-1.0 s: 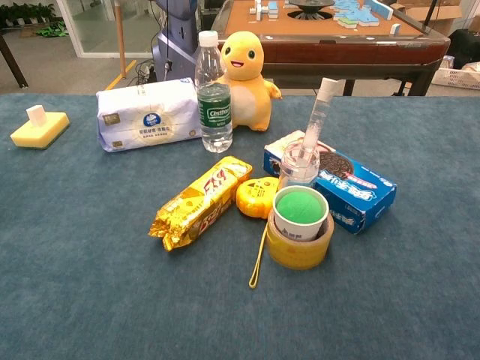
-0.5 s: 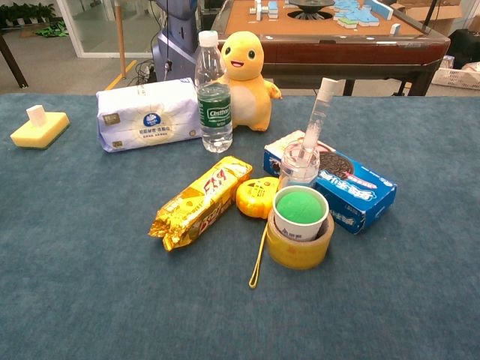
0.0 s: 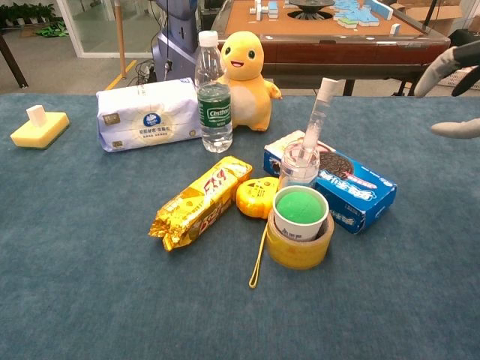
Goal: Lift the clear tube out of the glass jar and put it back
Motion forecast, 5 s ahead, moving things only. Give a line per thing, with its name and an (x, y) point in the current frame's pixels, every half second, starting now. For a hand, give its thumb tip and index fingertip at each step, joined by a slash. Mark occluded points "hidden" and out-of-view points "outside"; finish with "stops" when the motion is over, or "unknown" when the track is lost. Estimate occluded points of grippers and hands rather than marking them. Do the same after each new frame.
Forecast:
clear test tube with white stopper: (311, 139) (311, 139) (311, 139) (309, 139) (302, 136) (315, 102) (360, 59) (379, 54) (369, 61) (375, 56) (392, 57)
five-fingered robot hand: (432, 129)/(418, 94) (354, 133)/(349, 112) (317, 140)/(312, 122) (307, 147)/(305, 130) (299, 143)/(297, 129) (315, 105)/(310, 97) (362, 55)/(355, 50) (382, 50)/(375, 44) (379, 49)/(369, 45) (386, 44)/(377, 41) (394, 58)/(387, 50)

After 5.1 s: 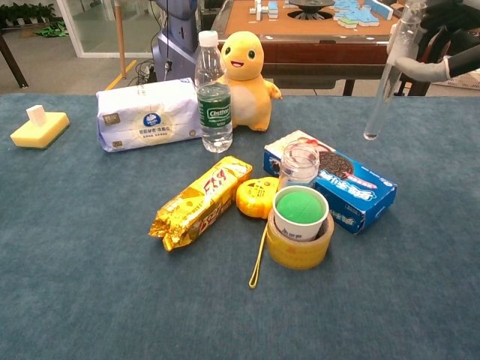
clear test tube with white stopper: (396, 57) (386, 42) (393, 49) (387, 52) (388, 52) (361, 51) (331, 65) (320, 84) (314, 113) (314, 143) (317, 147)
five-fingered robot hand: (396, 62)/(389, 52) (403, 25)/(391, 21) (403, 42)/(393, 36) (400, 40)/(389, 35) (396, 47)/(386, 39) (371, 40)/(361, 36) (336, 60)/(329, 54) (321, 85)/(315, 76) (314, 117)/(307, 105) (345, 125)/(332, 93) (385, 118)/(368, 61)

